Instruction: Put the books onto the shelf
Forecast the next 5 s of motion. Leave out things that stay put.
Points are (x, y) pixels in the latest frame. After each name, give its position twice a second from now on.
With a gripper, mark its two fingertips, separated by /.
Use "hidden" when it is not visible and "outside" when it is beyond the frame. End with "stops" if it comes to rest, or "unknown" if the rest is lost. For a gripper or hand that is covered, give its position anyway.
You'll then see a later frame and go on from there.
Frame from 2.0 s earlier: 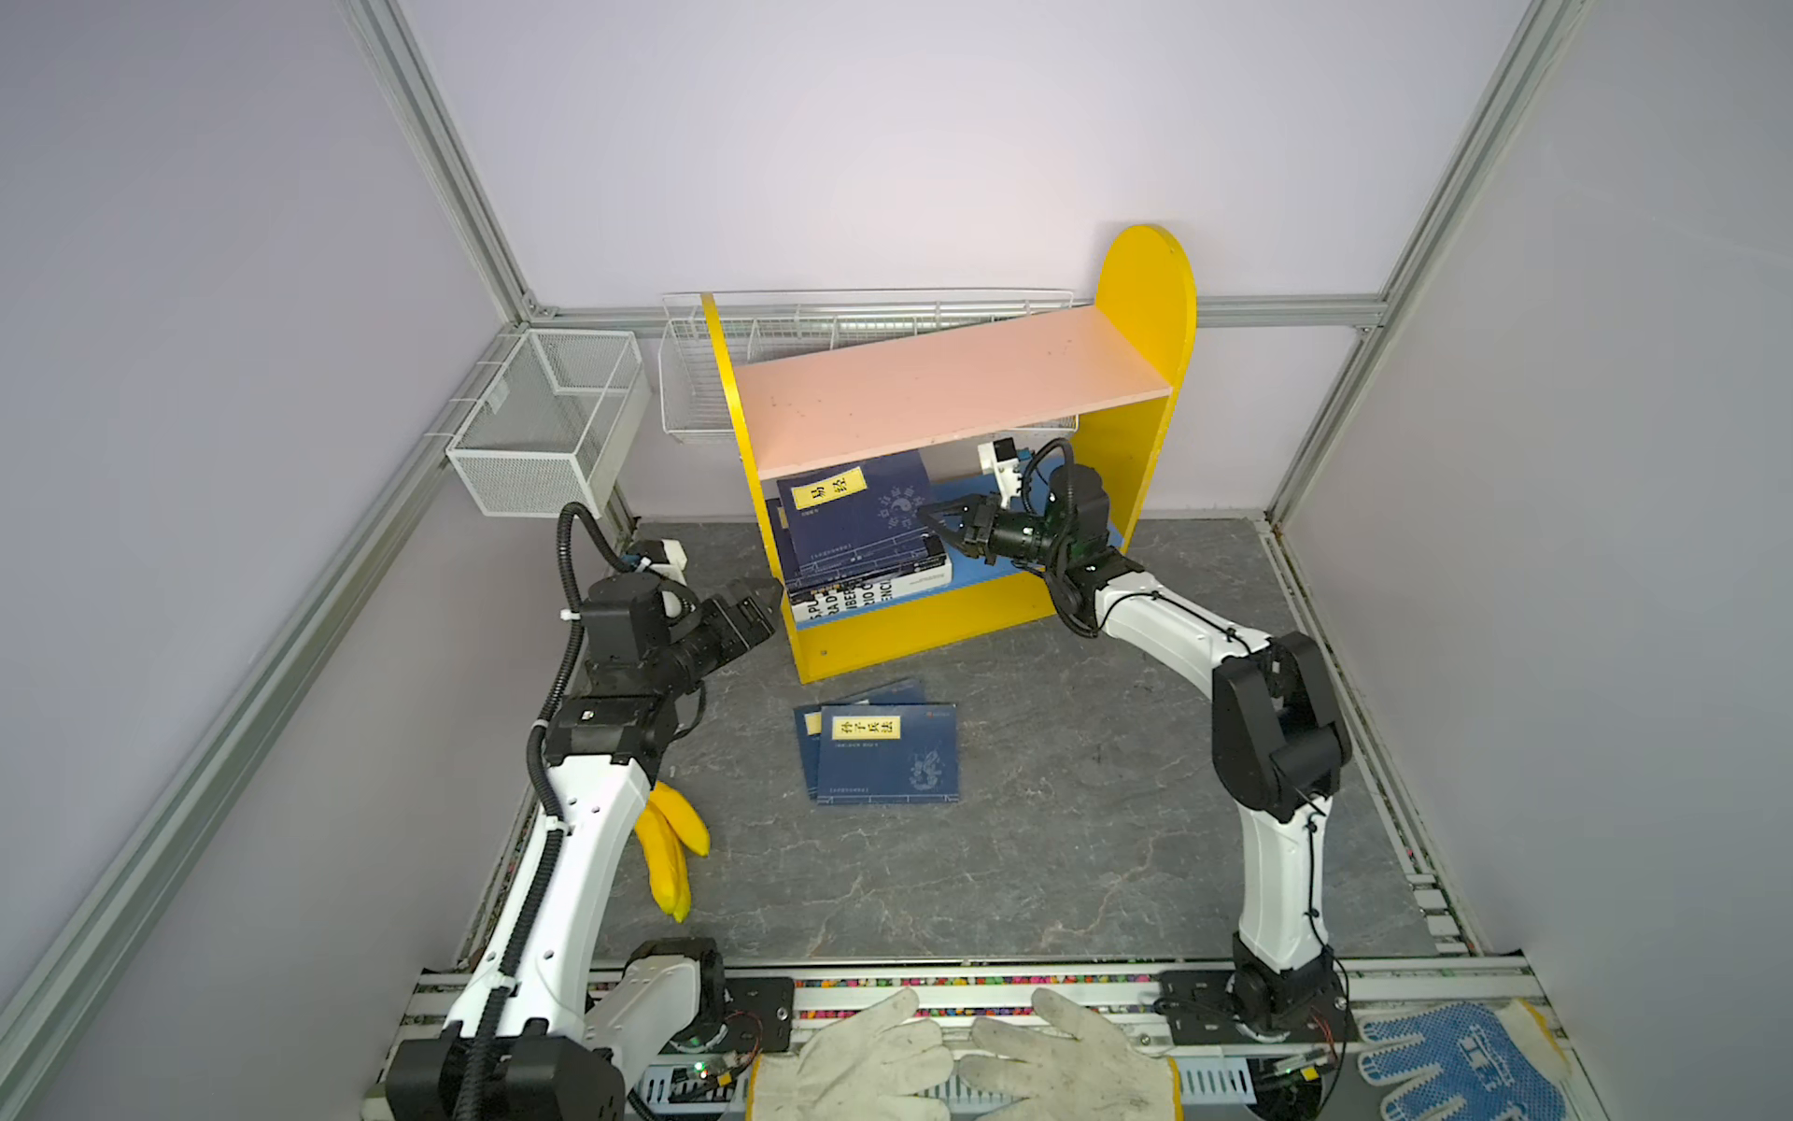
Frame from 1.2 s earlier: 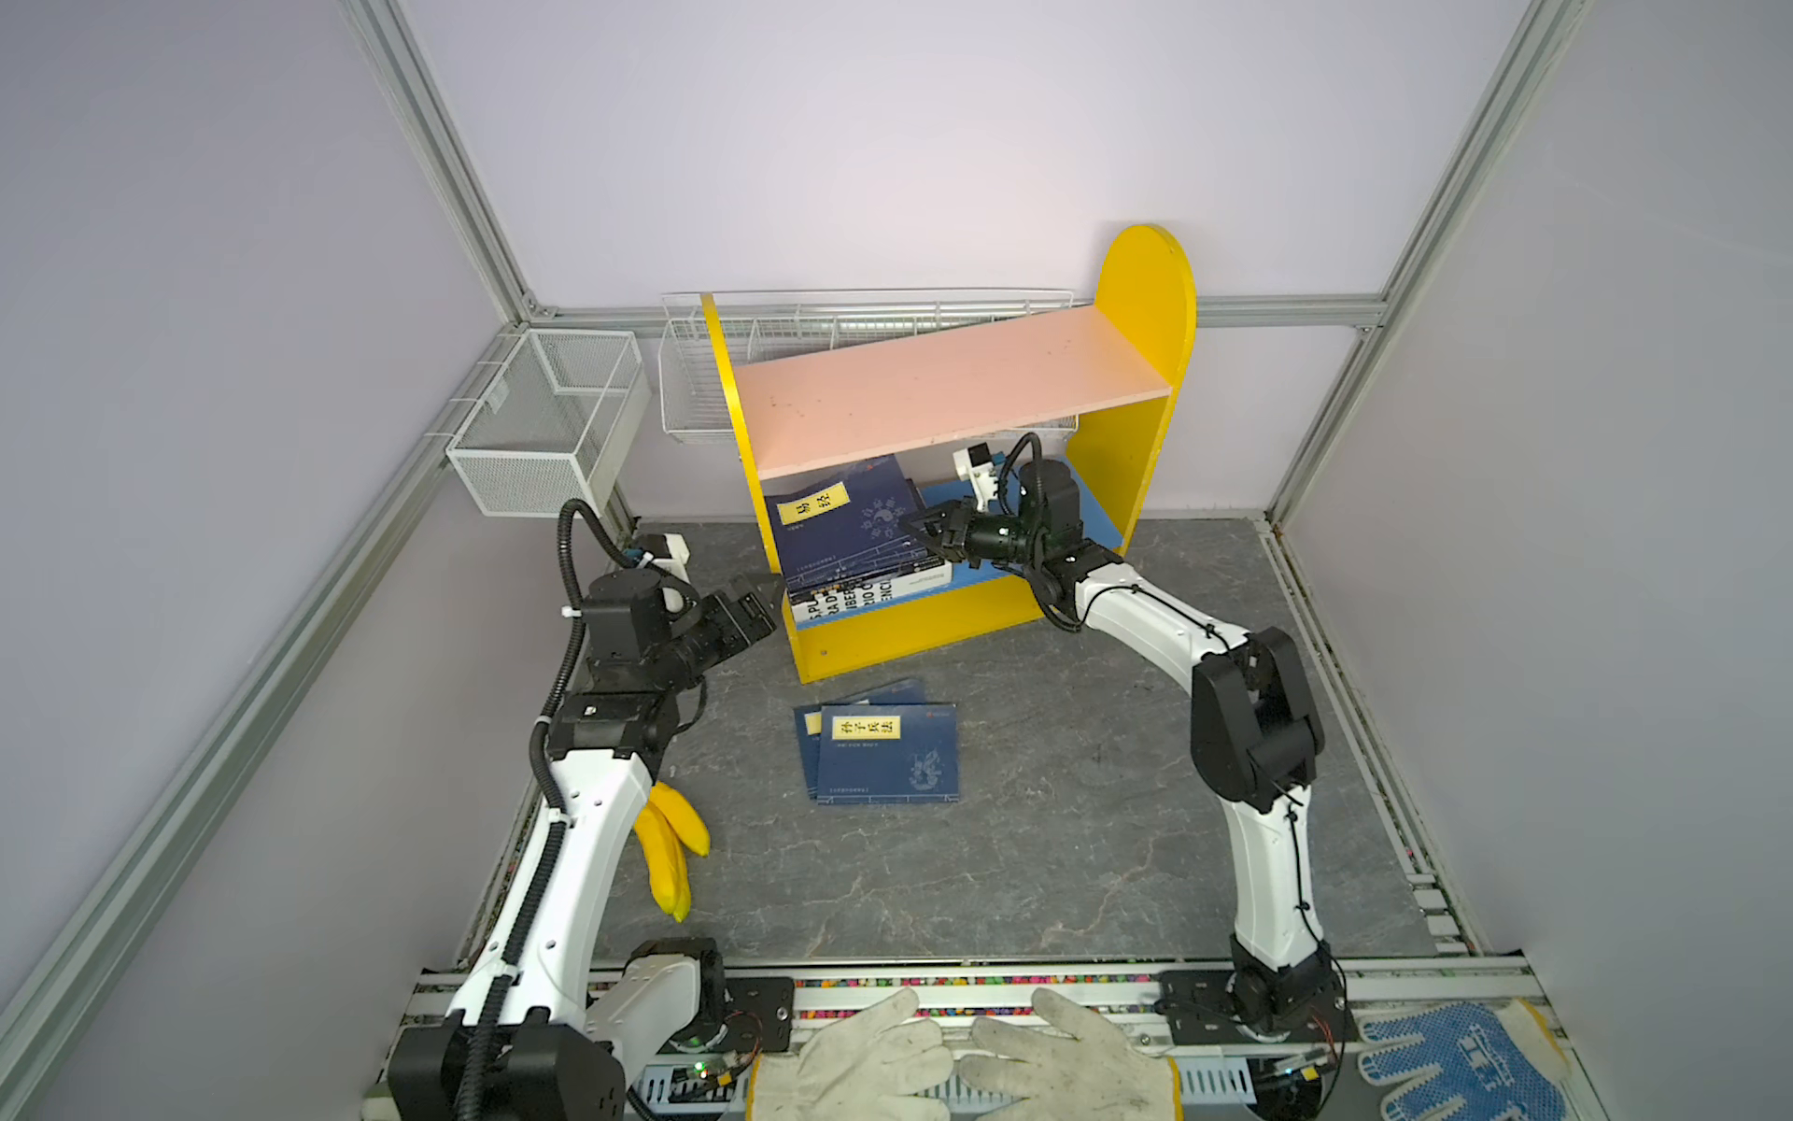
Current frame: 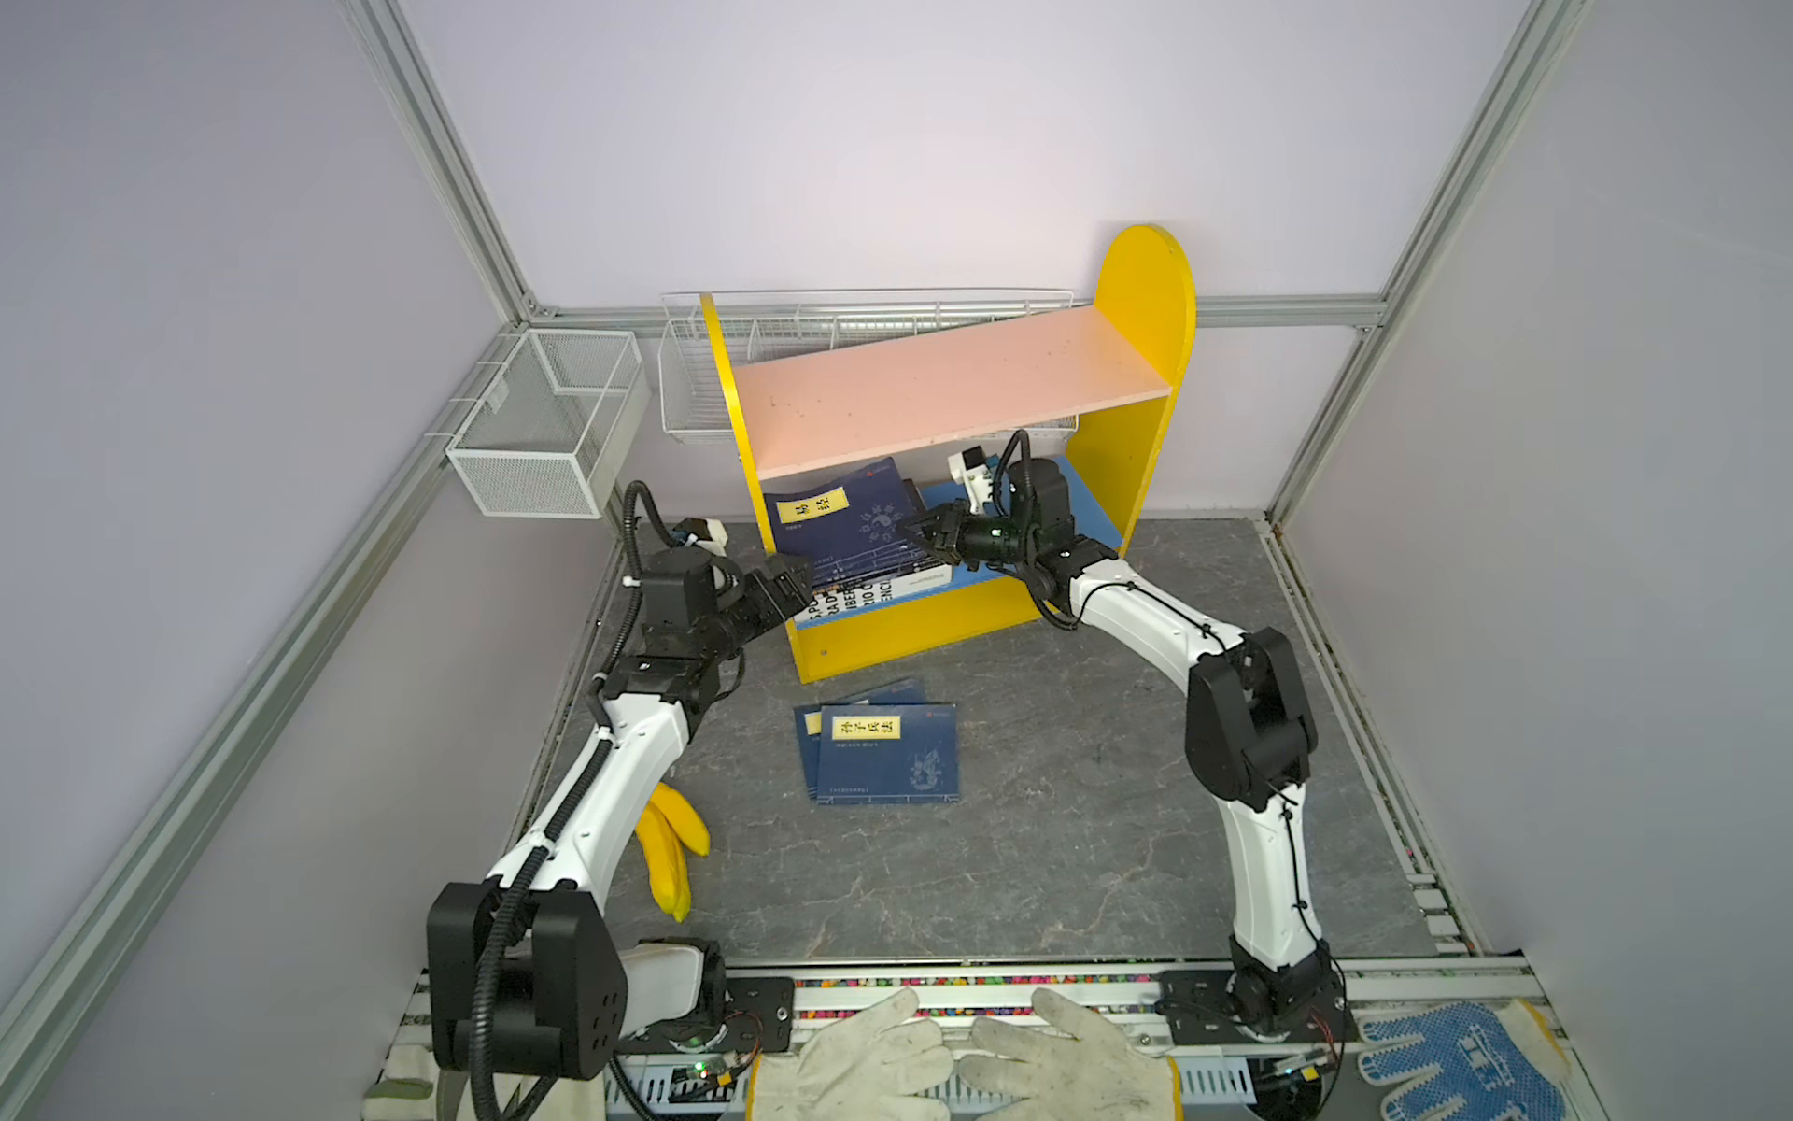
blue book with long title: (888, 751) (888, 751) (888, 751) (888, 751) (888, 751) (888, 751) (890, 751) (903, 747) (921, 732) (936, 707) (945, 674)
robot's left gripper: (759, 594)/(810, 565) (746, 603)/(799, 571) (746, 604)/(799, 571) (751, 598)/(808, 572) (764, 657)/(819, 643) (808, 757)/(862, 737) (804, 757)/(857, 734) (842, 762)/(893, 742) (849, 758)/(900, 736) (843, 734)/(894, 715) (899, 705)/(922, 697)
robot's right gripper: (896, 529)/(899, 531) (895, 529)/(900, 533) (909, 520)/(925, 526) (919, 522)/(934, 525) (979, 559)/(1009, 558) (983, 734)/(1021, 738) (945, 739)/(979, 746) (934, 738)/(960, 745) (950, 731)/(956, 733) (977, 680)/(981, 682) (984, 650)/(986, 650)

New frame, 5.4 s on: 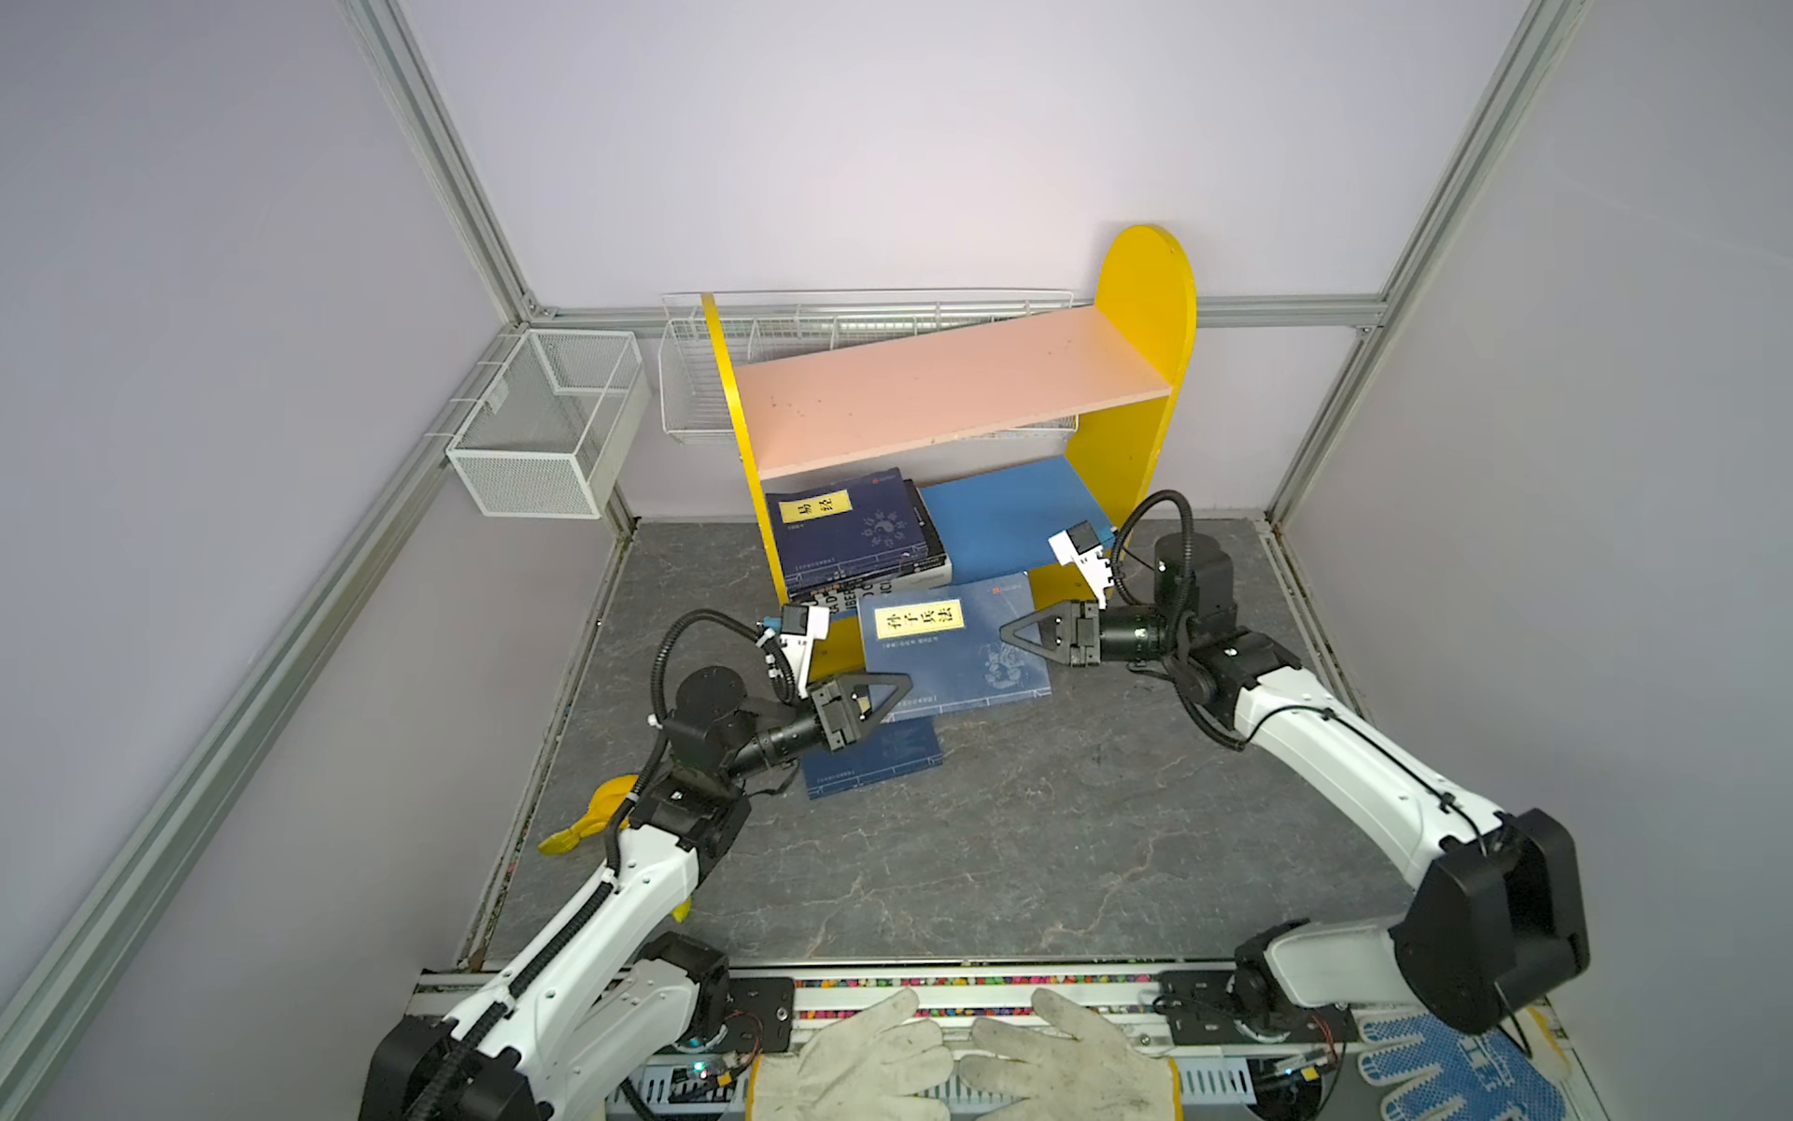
blue book with long title: (952, 647) (943, 613) (937, 587) (912, 532) (897, 518) (859, 516) (847, 516) stops
robot's left gripper: (903, 683)/(908, 683) (890, 637)/(893, 637) (893, 630)/(897, 629) (853, 570)/(874, 563) (729, 573)/(780, 549) (736, 594)/(793, 570) (740, 595)/(797, 570) (741, 596)/(797, 571) (742, 593)/(798, 569) (748, 590)/(801, 563) (764, 585)/(819, 557)
robot's right gripper: (1000, 633)/(1002, 633) (994, 620)/(999, 624) (999, 618)/(1000, 621) (972, 550)/(973, 551) (954, 531)/(956, 533) (915, 519)/(916, 521) (902, 522)/(904, 523) stops

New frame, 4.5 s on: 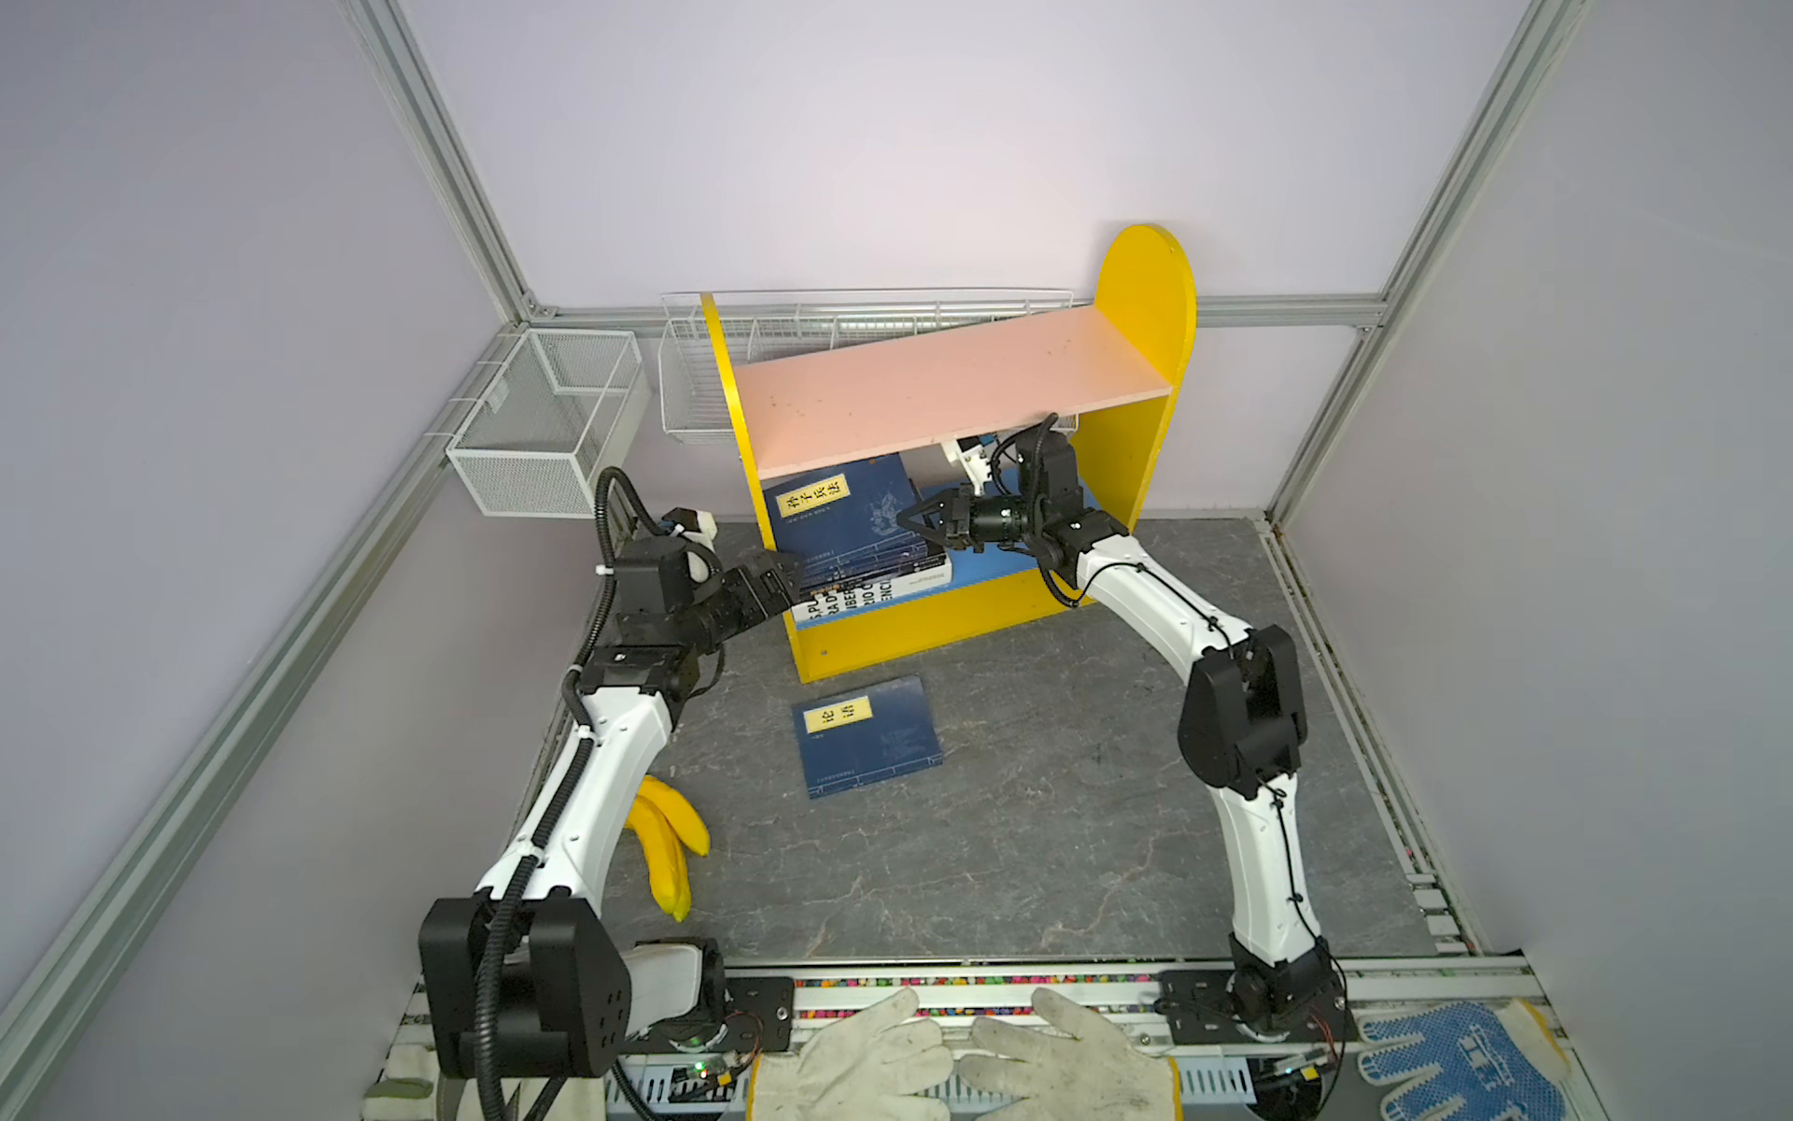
robot's left gripper: (748, 590)/(801, 563) (764, 585)/(819, 557) (750, 590)/(805, 556) (759, 583)/(813, 550) (752, 612)/(807, 591) (760, 775)/(809, 736) (783, 790)/(829, 752) (799, 770)/(841, 735) (781, 757)/(831, 721) (804, 801)/(847, 759) (814, 817)/(853, 771)
robot's right gripper: (897, 520)/(899, 522) (898, 526)/(900, 528) (903, 519)/(913, 523) (921, 513)/(933, 516) (956, 541)/(982, 541) (943, 704)/(979, 705) (910, 710)/(945, 711) (906, 705)/(914, 705) (909, 711)/(912, 712) (922, 721)/(924, 723) (923, 723)/(926, 726)

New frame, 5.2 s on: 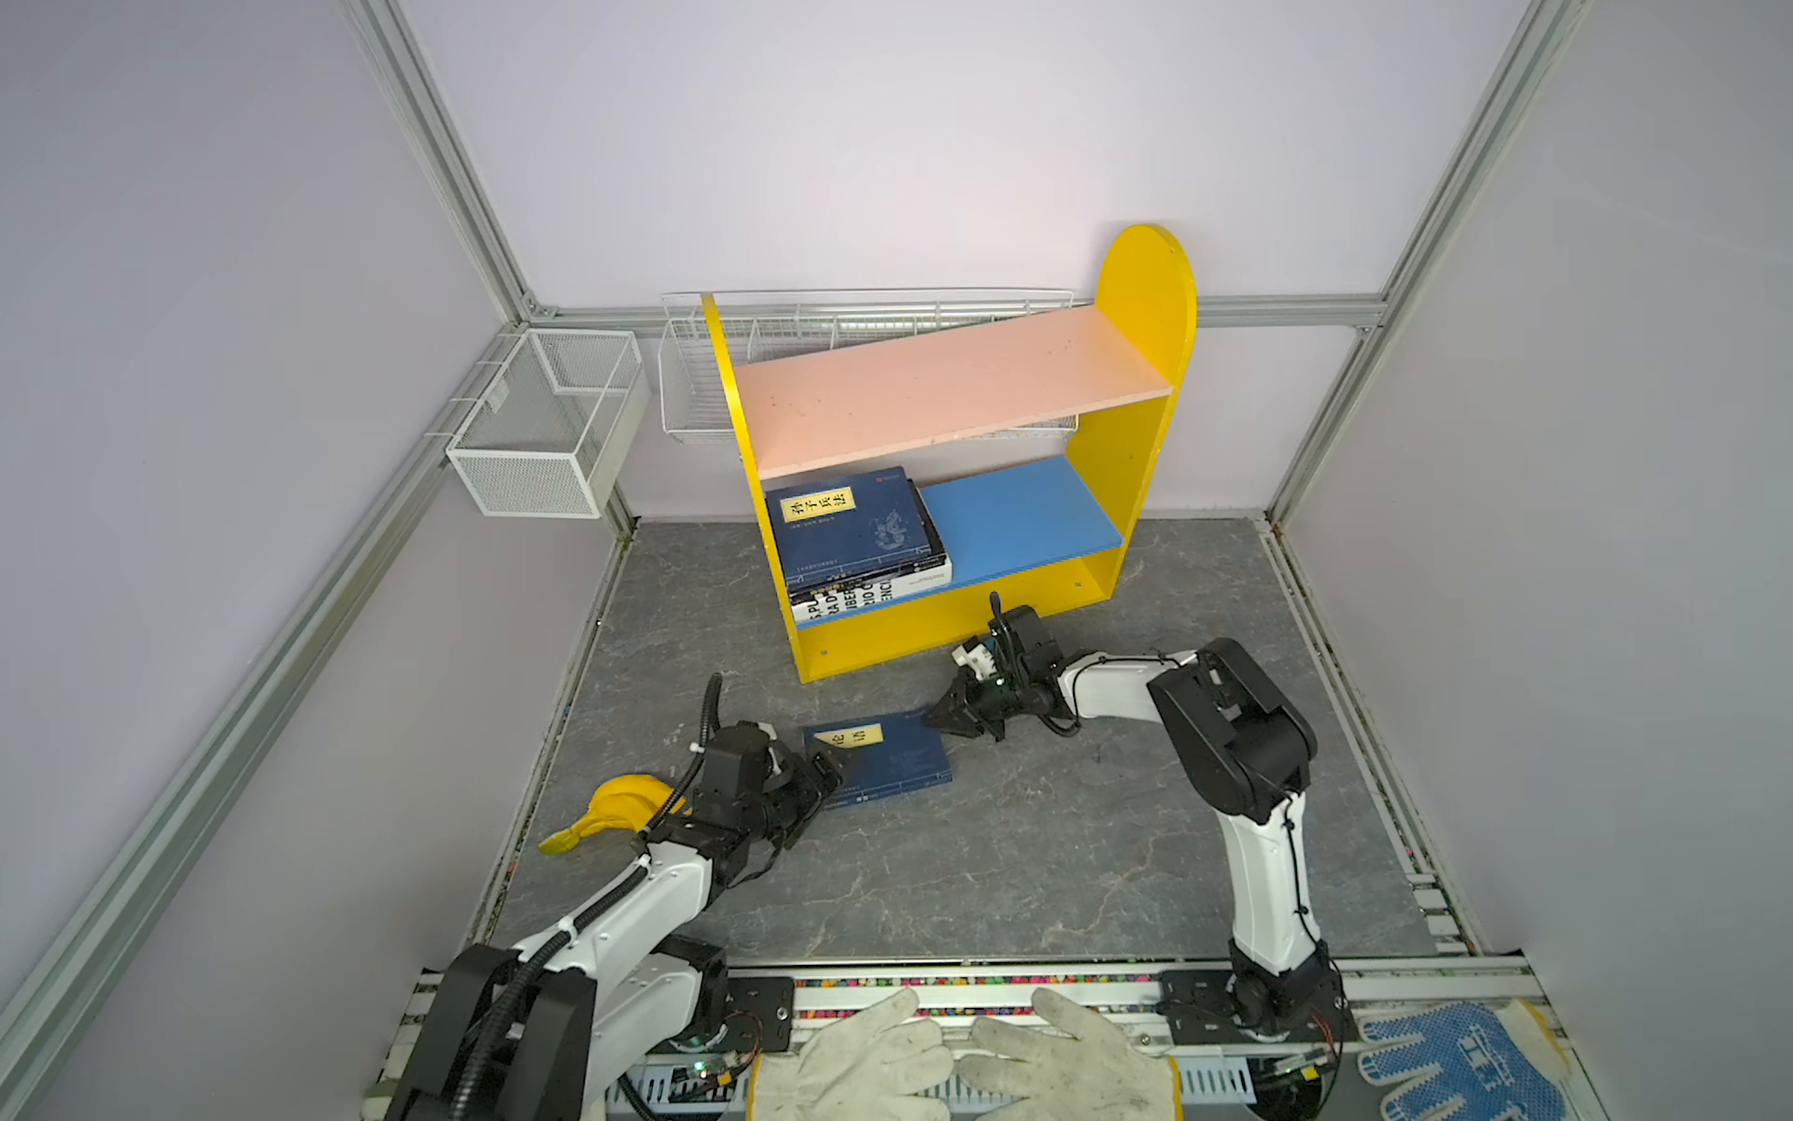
blue book with short title: (877, 757) (877, 747) (872, 734) (867, 718) (866, 659) (874, 639) (874, 628) (874, 610) (875, 589) (876, 570) (873, 559)
robot's left gripper: (819, 804)/(855, 759) (833, 769)/(857, 736) (830, 743)/(843, 727) (834, 741)/(838, 737) (828, 663)/(832, 661) (833, 644)/(836, 643) (828, 631)/(842, 626) (830, 652)/(845, 642) (834, 630)/(836, 629) (834, 609)/(836, 607) (831, 596)/(834, 594)
robot's right gripper: (923, 724)/(925, 726) (918, 721)/(920, 723) (915, 712)/(918, 716) (915, 684)/(929, 700) (922, 663)/(939, 683) (918, 664)/(923, 670) (933, 652)/(934, 653) (936, 624)/(937, 625) (929, 615)/(934, 622) (935, 609)/(939, 614) (942, 582)/(943, 584)

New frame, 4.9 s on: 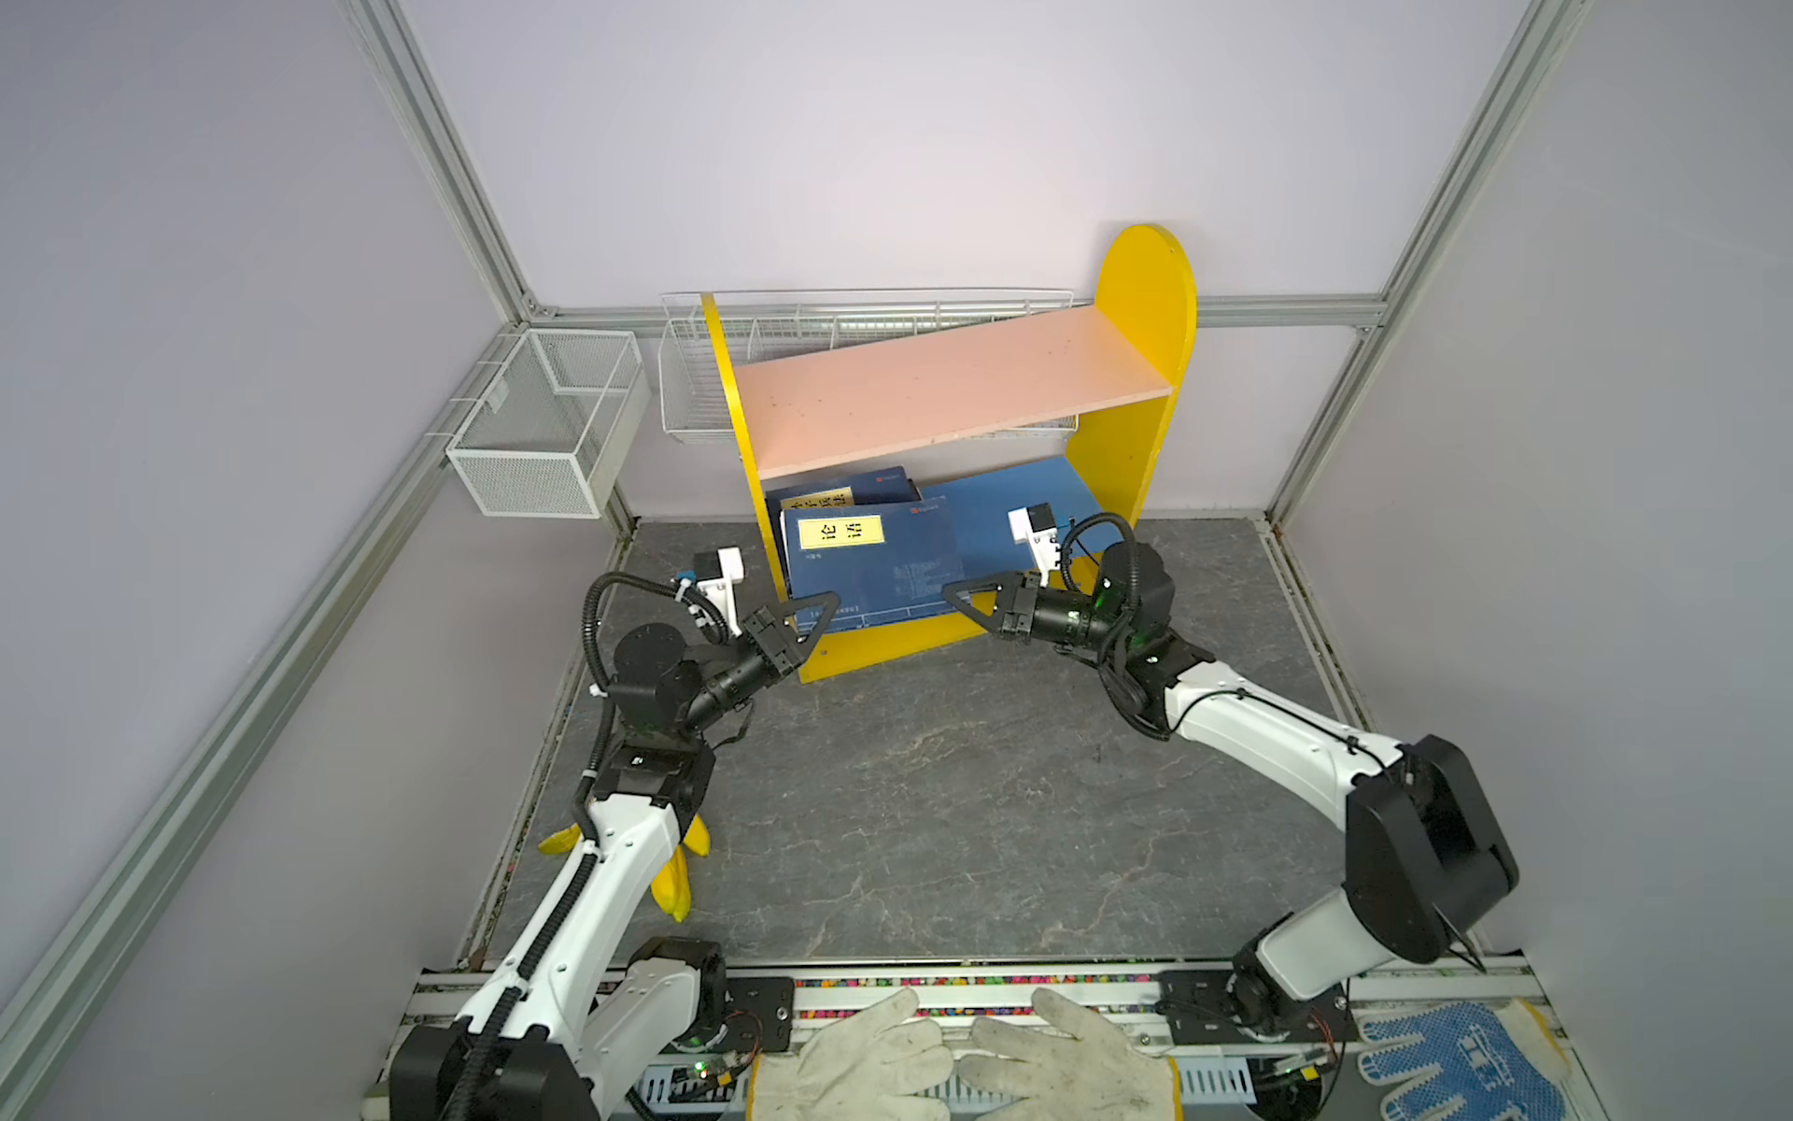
blue book with short title: (874, 563) (868, 544) (861, 524) (850, 515) stops
robot's left gripper: (833, 602)/(835, 600) (804, 585)/(830, 566) (738, 604)/(783, 580) (733, 611)/(781, 586) (737, 611)/(786, 585) (751, 596)/(798, 569) (751, 593)/(800, 564) (747, 597)/(796, 567) (747, 587)/(804, 561) (691, 623)/(763, 600) (633, 719)/(706, 686)
robot's right gripper: (943, 590)/(945, 593) (935, 542)/(937, 544) (930, 532)/(933, 534) (910, 522)/(913, 524) (904, 524)/(907, 526) (904, 525)/(906, 527) (904, 527)/(907, 529) (906, 512)/(923, 521) (924, 522)/(952, 530) (975, 564)/(1023, 564) (1128, 641)/(1198, 647)

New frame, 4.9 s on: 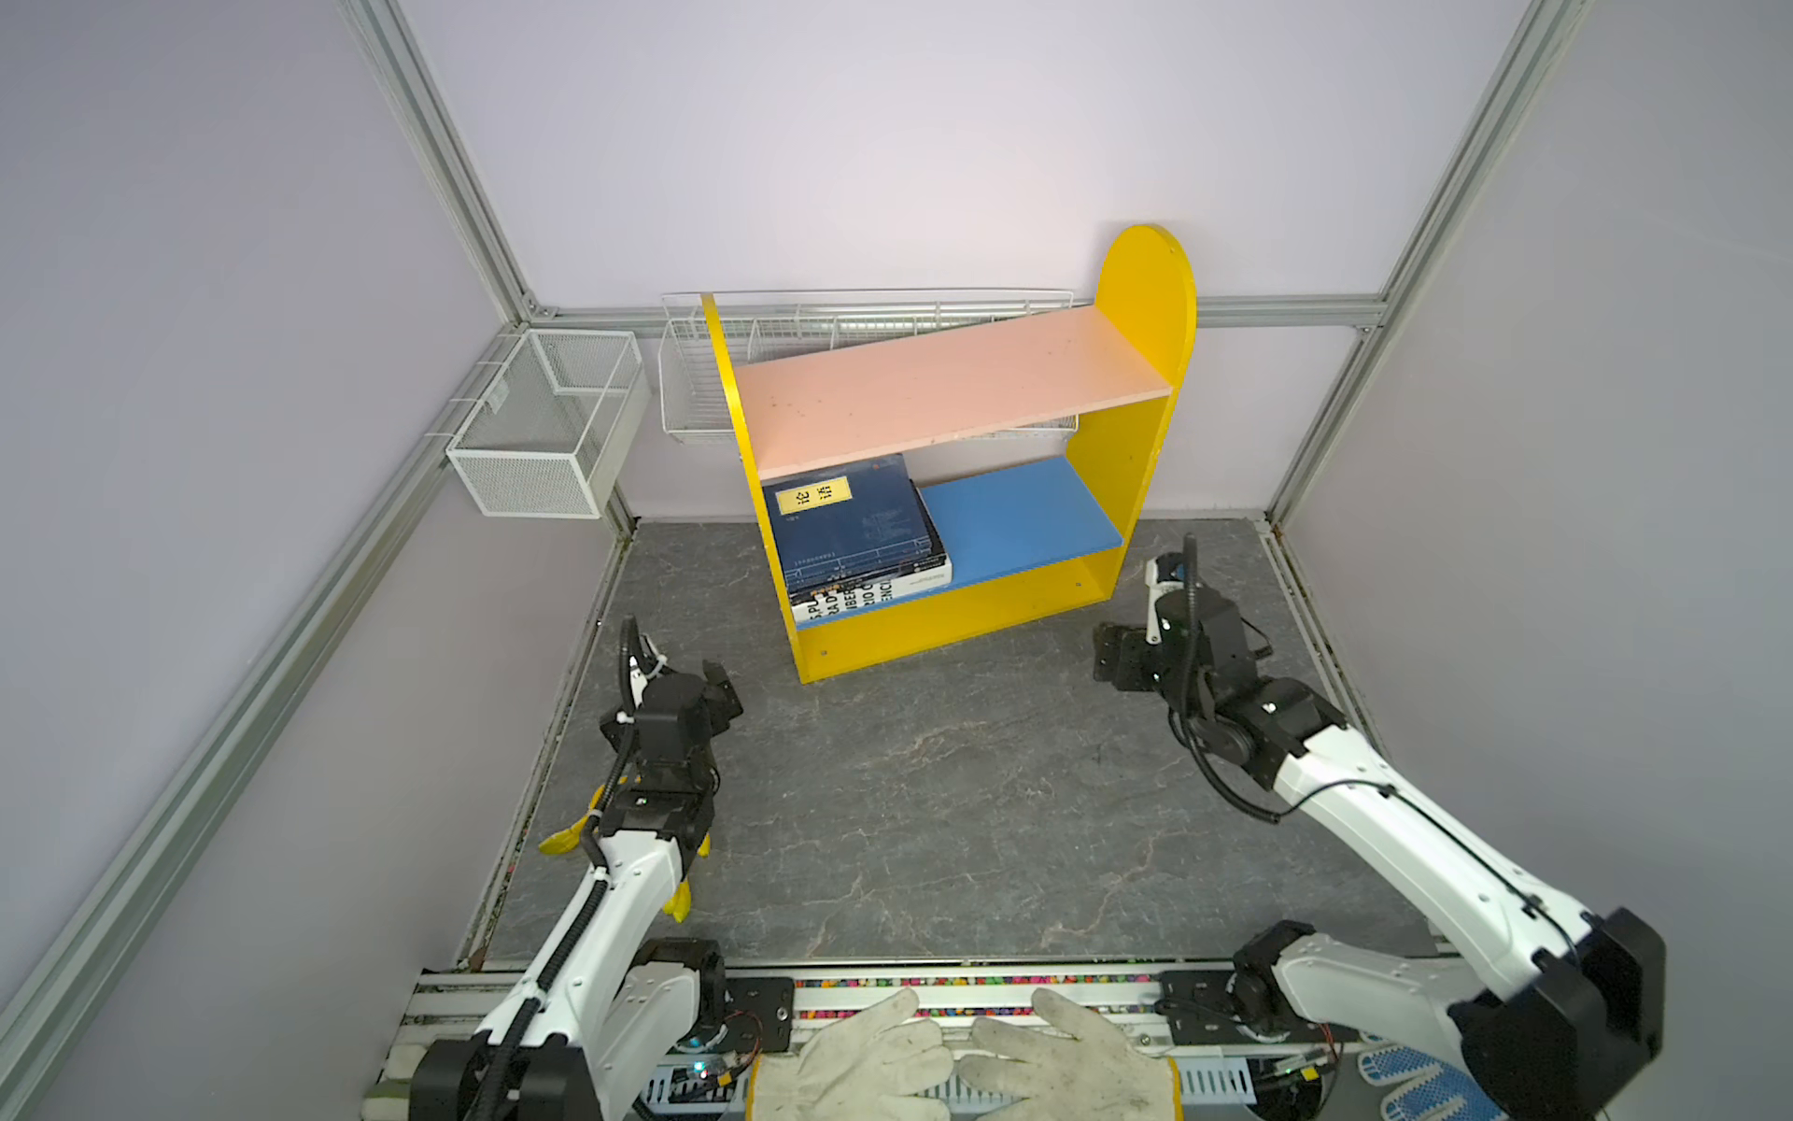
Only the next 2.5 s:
robot's left gripper: (629, 701)/(705, 667) (648, 699)/(719, 673) (669, 663)/(740, 646) stops
robot's right gripper: (1097, 630)/(1163, 632) (1205, 681)/(1280, 702) (1228, 694)/(1299, 719) (1187, 678)/(1252, 687) (1180, 666)/(1241, 671) (1179, 666)/(1240, 671)

